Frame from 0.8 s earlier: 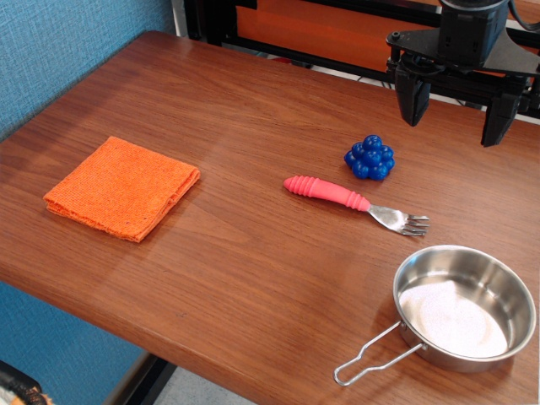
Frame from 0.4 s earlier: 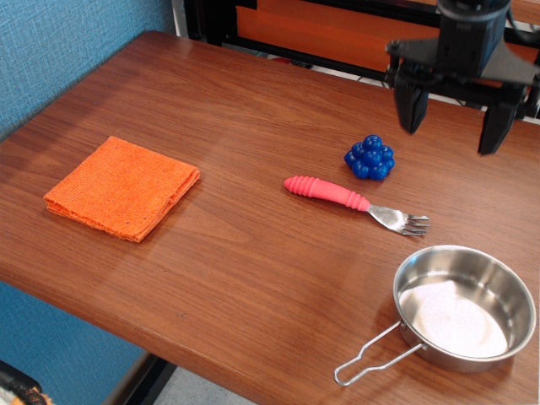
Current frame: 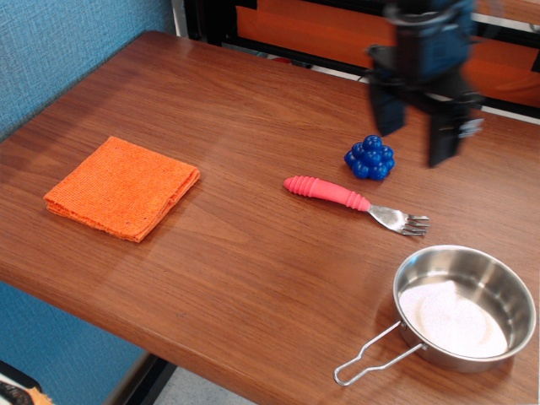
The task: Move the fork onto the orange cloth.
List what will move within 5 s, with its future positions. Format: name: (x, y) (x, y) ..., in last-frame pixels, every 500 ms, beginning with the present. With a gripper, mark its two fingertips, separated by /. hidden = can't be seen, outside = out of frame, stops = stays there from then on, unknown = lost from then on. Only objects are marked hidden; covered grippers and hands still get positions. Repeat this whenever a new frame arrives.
fork with red handle: (355, 202) (355, 202) (355, 202) (355, 202) (350, 201) (343, 199) (336, 197) (281, 153) (191, 137) (132, 158) (120, 178)
black robot gripper: (388, 134)/(437, 165) (340, 129)/(344, 159) (322, 153)/(312, 184) (319, 176)/(309, 208) (313, 181)/(305, 209) (305, 184)/(299, 206) (297, 187)/(293, 202) (239, 154)/(243, 168) (145, 147)/(164, 160) (84, 172)/(111, 185) (69, 192)/(101, 204)

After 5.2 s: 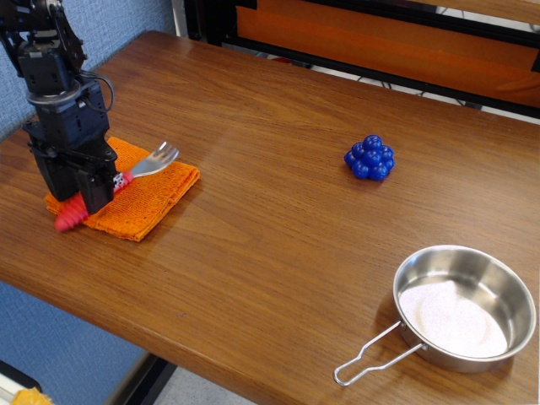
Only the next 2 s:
black robot gripper: (65, 199)/(99, 211) (68, 167)/(111, 186) (120, 124)/(171, 148) (209, 144)/(272, 165) (299, 165)/(373, 182)

